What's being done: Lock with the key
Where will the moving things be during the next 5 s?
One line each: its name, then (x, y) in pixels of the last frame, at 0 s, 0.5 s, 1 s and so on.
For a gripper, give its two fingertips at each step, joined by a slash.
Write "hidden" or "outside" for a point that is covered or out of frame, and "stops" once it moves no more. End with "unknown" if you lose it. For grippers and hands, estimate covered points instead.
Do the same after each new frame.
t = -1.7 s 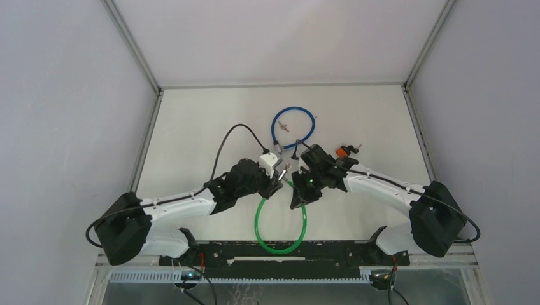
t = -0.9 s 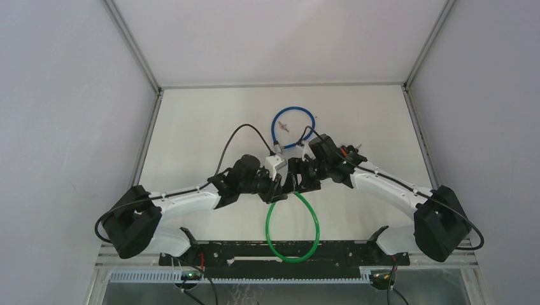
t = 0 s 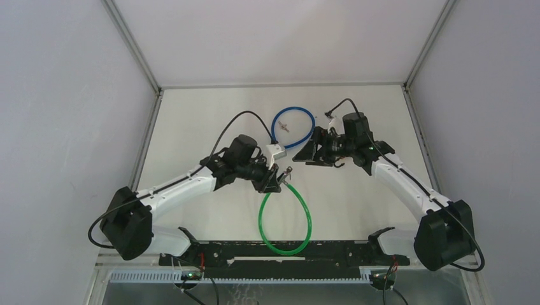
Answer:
green cable lock: (285, 216) (280, 217) (277, 218) (277, 218) (277, 220) (277, 225) (279, 226) (282, 226) (282, 222) (281, 217) (275, 215)
small silver key: (289, 169) (287, 172) (285, 174) (284, 174) (283, 176) (283, 179) (283, 181) (283, 183) (284, 180) (285, 175) (286, 173)
robot's left gripper: (279, 187)/(280, 190) (273, 189)/(275, 192) (273, 190)/(274, 193) (273, 190)/(274, 193) (272, 190)/(273, 193) (271, 196)/(272, 199) (273, 202)/(274, 204) (272, 204)/(273, 206) (276, 196)/(277, 198) (275, 189)/(276, 191) (272, 183)/(273, 185)
robot's right gripper: (294, 159)/(305, 162) (285, 170)/(292, 172) (284, 172)/(290, 173) (283, 174)/(286, 174) (283, 174)/(283, 174) (282, 178)/(282, 178) (284, 185)/(284, 185) (283, 187)/(283, 187) (287, 181)/(287, 181) (287, 175)/(287, 175) (287, 171)/(287, 171)

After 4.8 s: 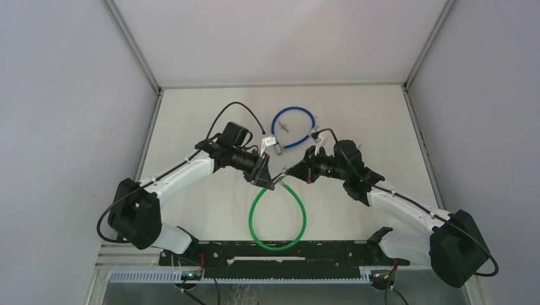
green cable lock: (278, 214) (270, 217) (263, 219) (263, 219) (263, 219) (263, 219) (263, 219) (262, 220) (257, 222) stops
small silver key: (286, 172) (285, 175) (283, 178) (283, 178) (283, 178) (284, 178) (284, 178) (283, 179) (281, 182) hidden hidden
robot's left gripper: (272, 185)/(274, 187) (269, 172)/(273, 175) (256, 159)/(264, 166) (257, 179)/(267, 192) (261, 174)/(272, 189) (264, 177)/(272, 190) (267, 179)/(273, 187) (269, 182)/(271, 185) (264, 189)/(266, 192) stops
robot's right gripper: (286, 172)/(286, 172) (285, 176)/(285, 176) (284, 179)/(284, 179) (284, 178)/(284, 178) (284, 178)/(284, 178) (284, 178)/(284, 178) (284, 178)/(284, 178) (283, 177)/(283, 177) (281, 179)/(284, 180) (283, 183)/(288, 186) (275, 186)/(279, 188)

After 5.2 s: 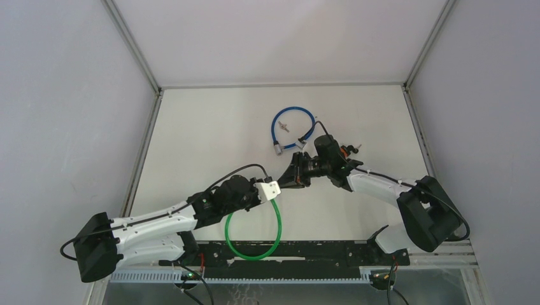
green cable lock: (253, 223) (253, 224) (250, 228) (249, 235) (255, 234) (269, 237) (278, 237) (272, 215) (265, 190) stops
small silver key: hidden hidden (275, 189) (276, 193) (280, 199) (280, 187) (280, 178) (257, 157) (229, 146) stops
robot's left gripper: (263, 189)/(264, 192) (262, 190)/(264, 193) (262, 194)/(263, 198) (262, 202)/(263, 206) (266, 207)/(266, 211) (267, 197)/(268, 200) (269, 190)/(270, 194) (247, 170)/(250, 171) (227, 165)/(231, 165) stops
robot's right gripper: (275, 185)/(277, 186) (277, 186)/(277, 186) (275, 189)/(275, 189) (277, 194)/(277, 194) (281, 197)/(281, 197) (282, 198)/(288, 189) (284, 210)/(289, 200) (304, 181)/(316, 181) (306, 204)/(321, 207) (289, 176)/(304, 176) (283, 161)/(294, 158)

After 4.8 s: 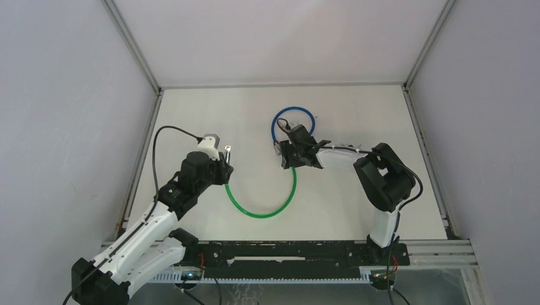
green cable lock: (261, 187) (263, 193) (262, 200) (257, 206) stops
small silver key: (228, 147) (238, 151) (251, 154) (261, 156) (262, 156) (263, 157) (263, 158) (264, 159) stops
robot's left gripper: (228, 168)/(231, 168) (231, 168)/(234, 169) (246, 174)/(249, 175) (252, 170)/(254, 171) (253, 170)/(255, 172) (253, 171)/(255, 172) (254, 173)/(256, 174) (254, 173)/(256, 175) (255, 174)/(257, 176) stops
robot's right gripper: (284, 164)/(297, 161) (287, 158)/(287, 158) (281, 176)/(281, 176) (273, 187)/(273, 187) (272, 189)/(272, 189) (272, 188)/(272, 188) stops

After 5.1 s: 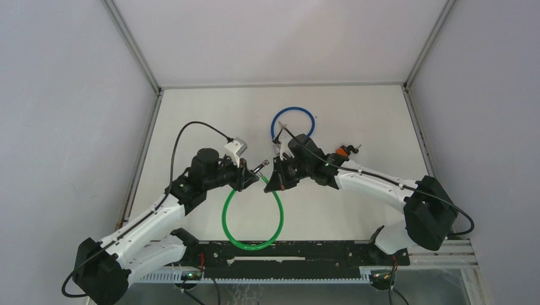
small silver key: (267, 163) (267, 163) (267, 162) (270, 161) (272, 160) (270, 159) (270, 156) (271, 157) (269, 155) (265, 152) (265, 154)

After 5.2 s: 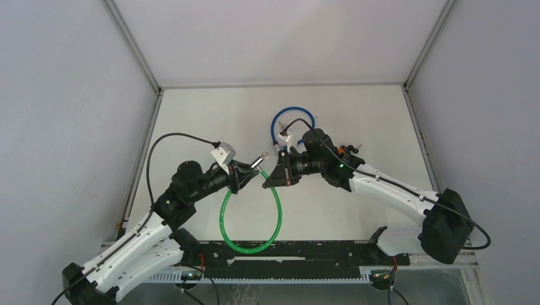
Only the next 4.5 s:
green cable lock: (251, 207) (255, 207) (256, 207) (267, 208) (271, 204) (270, 199) (269, 192) (262, 175) (258, 167) (258, 164)
small silver key: (265, 155) (267, 155) (270, 155) (272, 162) (267, 159) (259, 153) (249, 147) (229, 141) (218, 137) (216, 137)
robot's left gripper: (257, 170)/(260, 172) (260, 171)/(263, 174) (261, 171)/(263, 174) (265, 177)/(266, 180) (267, 183)/(268, 186) (264, 184)/(265, 186) (250, 167)/(252, 167) (234, 157)/(236, 155) (231, 156)/(233, 154) (231, 155)/(233, 153)
robot's right gripper: (265, 182)/(265, 182) (271, 181)/(271, 181) (270, 182)/(270, 182) (267, 179)/(272, 176) (271, 174)/(280, 170) (286, 173)/(294, 165) (286, 187)/(295, 173) (252, 216)/(258, 193) (252, 195)/(255, 185) (256, 180)/(256, 180)

